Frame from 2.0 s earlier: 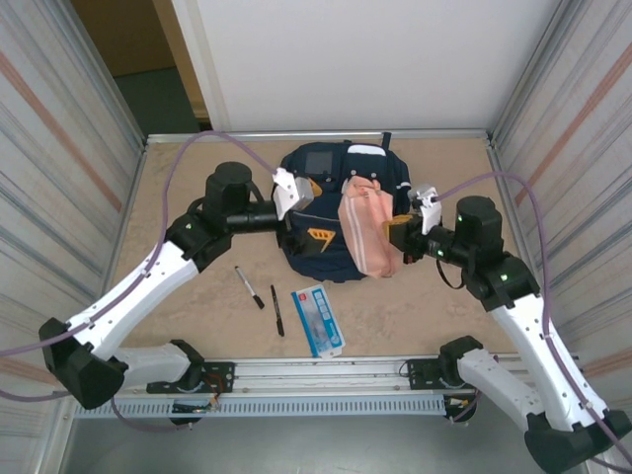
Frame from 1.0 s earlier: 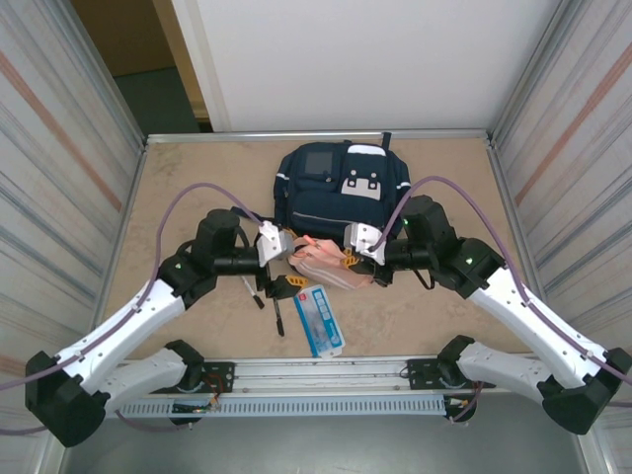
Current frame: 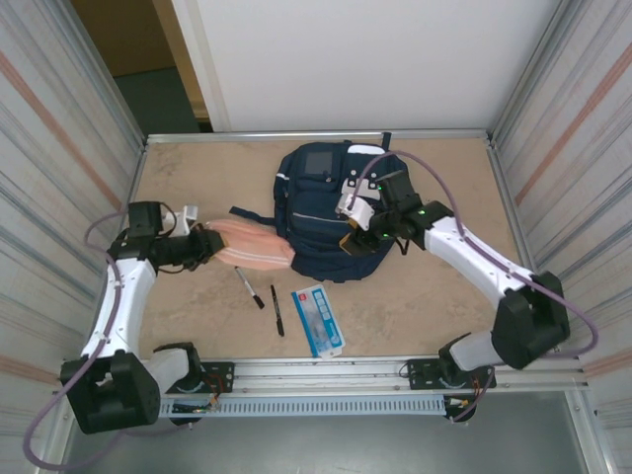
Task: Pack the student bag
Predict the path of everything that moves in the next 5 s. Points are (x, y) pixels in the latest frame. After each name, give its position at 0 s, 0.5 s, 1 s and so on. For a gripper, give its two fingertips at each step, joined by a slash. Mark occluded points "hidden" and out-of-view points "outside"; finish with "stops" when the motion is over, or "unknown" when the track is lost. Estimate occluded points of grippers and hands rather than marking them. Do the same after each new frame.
navy backpack: (341, 210) (341, 210) (341, 209) (339, 209) (337, 209) (336, 214) (330, 222) (319, 233) (319, 236) (321, 238) (324, 232)
pink pencil case: (249, 244) (248, 261) (250, 264) (279, 246) (306, 231) (319, 224) (324, 224) (317, 236) (319, 237) (322, 236) (325, 230)
blue stationery package: (318, 321) (318, 321) (318, 321) (318, 321) (318, 321) (318, 321) (318, 321) (319, 323) (328, 320) (339, 317) (342, 315)
black pen: (278, 310) (278, 310) (278, 310) (278, 310) (278, 310) (278, 310) (278, 310) (278, 310) (283, 310) (290, 311) (291, 311)
robot's left gripper: (216, 251)/(217, 251) (217, 264)/(219, 263) (221, 266)/(222, 265) (250, 255)/(251, 255) (280, 218)/(281, 217) (310, 202)/(311, 201) (303, 210)/(310, 204) (267, 232)/(286, 224) (235, 229)/(259, 233) (259, 199)/(280, 215) (270, 176)/(287, 200)
robot's right gripper: (342, 240)/(348, 225) (330, 241)/(335, 225) (331, 233)/(336, 218) (340, 197)/(340, 196) (340, 184)/(340, 184) (338, 190)/(338, 189) (334, 198)/(335, 197) (334, 200)/(334, 200) (328, 199)/(329, 198) (335, 180)/(335, 179) (338, 176)/(338, 176)

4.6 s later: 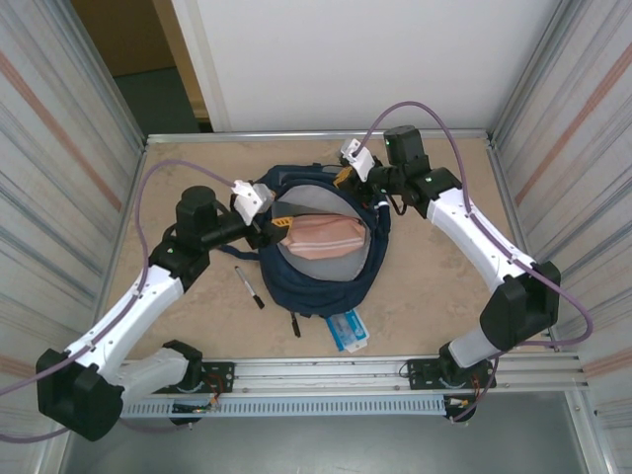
navy backpack: (322, 238) (325, 231) (328, 223) (332, 215) (329, 204) (326, 203) (328, 206) (332, 208) (336, 209) (337, 203) (340, 203)
pink pencil case: (323, 236) (326, 229) (329, 222) (333, 215) (333, 205) (331, 203) (333, 204) (335, 202) (338, 200) stops
robot's left gripper: (260, 191)/(280, 211) (269, 170)/(286, 193) (283, 175)/(284, 176) (296, 143)/(297, 144) (289, 134)/(290, 135) (280, 159)/(281, 160) (285, 169)/(286, 170) (288, 173)/(289, 174) (290, 171)/(292, 172) (291, 174)/(292, 175) (296, 177)/(297, 177)
robot's right gripper: (336, 178)/(337, 177) (337, 177)/(338, 176) (336, 183)/(337, 179) (365, 183)/(381, 173) (332, 262)/(341, 246) (338, 237)/(353, 241) (327, 216)/(340, 221) (326, 222)/(332, 221) (325, 199)/(325, 199) (330, 189)/(342, 192) (346, 205)/(352, 210)

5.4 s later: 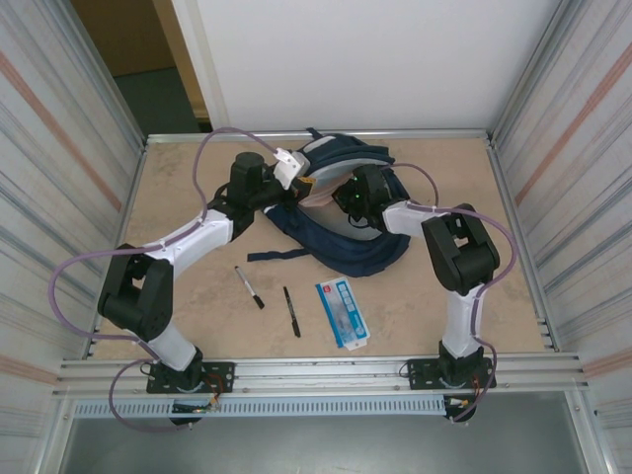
blue stationery package: (343, 314) (343, 314) (343, 314) (343, 314) (343, 314) (343, 314) (343, 314) (343, 314) (339, 313) (343, 276) (414, 231)
robot's left gripper: (302, 174)/(303, 175) (303, 176)/(304, 177) (296, 179)/(297, 180) (293, 193)/(296, 195) (281, 226)/(294, 237) (303, 278)/(313, 282) (321, 293)/(324, 294) (321, 295)/(322, 295) (319, 295)/(321, 296) (263, 245)/(285, 255) (272, 206)/(288, 228)
robot's right gripper: (337, 192)/(337, 192) (328, 180)/(331, 184) (334, 199)/(341, 207) (348, 218)/(363, 219) (345, 279)/(361, 274) (358, 306)/(373, 307) (367, 327)/(381, 331) (355, 327)/(369, 331) (342, 328)/(343, 328) (344, 295)/(345, 295) (406, 249)/(407, 249)

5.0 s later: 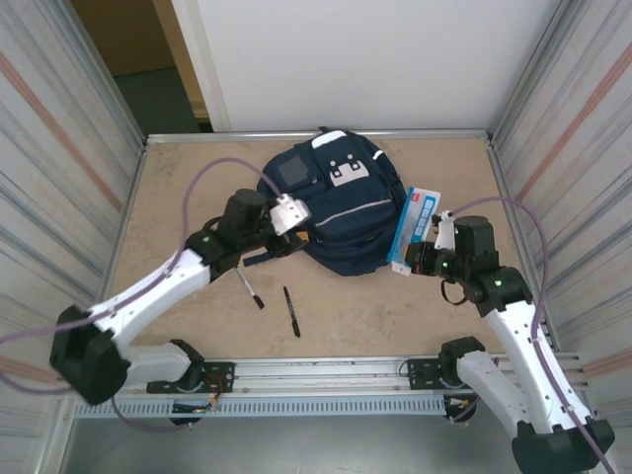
navy backpack: (337, 199) (337, 199) (337, 199) (336, 196) (336, 187) (339, 190) (342, 201) (346, 212) stops
blue stationery package: (414, 231) (427, 229) (435, 226) (434, 226) (428, 229) (410, 228) (375, 211) (340, 195) hidden hidden (339, 195)
robot's left gripper: (273, 205)/(289, 228) (313, 204)/(319, 229) (333, 204)/(337, 238) (331, 202)/(336, 223) (335, 202)/(335, 202) (326, 164)/(327, 165) (327, 170)/(327, 171) (327, 170)/(327, 170) (326, 167)/(327, 167) (321, 167)/(321, 167) (318, 179)/(318, 179)
robot's right gripper: (407, 249)/(407, 249) (422, 249)/(423, 250) (427, 244)/(428, 244) (425, 244)/(426, 244) (419, 247)/(420, 247) (399, 239)/(399, 240) (363, 210)/(363, 211) (338, 202)/(338, 202) (324, 192)/(325, 194) (327, 195)/(331, 207) (345, 205)/(355, 220)

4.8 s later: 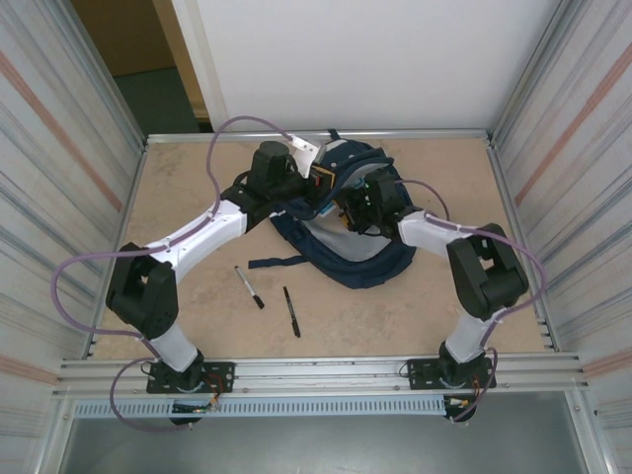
navy backpack: (346, 212) (344, 214) (342, 214) (342, 214) (342, 214) (339, 214) (332, 206) (325, 197) (322, 207) (326, 211) (329, 211)
robot's left gripper: (319, 170)/(319, 170) (317, 192)/(317, 192) (307, 192)/(322, 197) (260, 204)/(276, 201) (266, 216)/(281, 209) (278, 211)/(285, 207) (270, 208)/(270, 208) (268, 213)/(268, 212) (265, 221)/(265, 221) (273, 228)/(274, 228) (281, 230)/(281, 230)
robot's right gripper: (335, 199)/(341, 212) (381, 213)/(397, 225) (401, 225)/(419, 236) (375, 229)/(394, 234) (366, 240)/(387, 243) (361, 239)/(382, 245) (355, 220)/(373, 226) (358, 180)/(377, 189) (314, 230)/(334, 233) (296, 238)/(309, 247) (304, 239)/(309, 244)

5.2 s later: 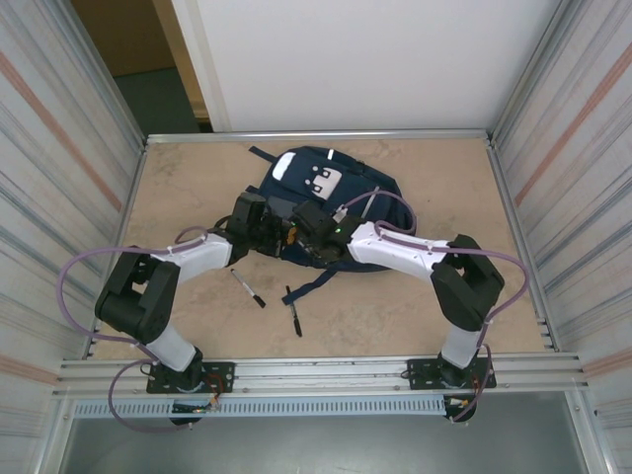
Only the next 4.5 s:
robot's left gripper: (281, 230)/(281, 229) (272, 226)/(272, 226) (275, 227)/(275, 226) (277, 228)/(277, 228) (278, 230)/(278, 229) (278, 230)/(278, 229) (278, 230)/(278, 230) (271, 226)/(272, 226) (278, 218)/(278, 217) (261, 203)/(270, 186)
robot's right gripper: (310, 241)/(313, 243) (326, 255)/(331, 259) (296, 249)/(309, 253) (301, 245)/(309, 246) (310, 246)/(313, 247) (311, 247)/(316, 248) (310, 251)/(313, 252) (328, 252)/(329, 252) (366, 256)/(367, 256) (331, 236)/(331, 236)

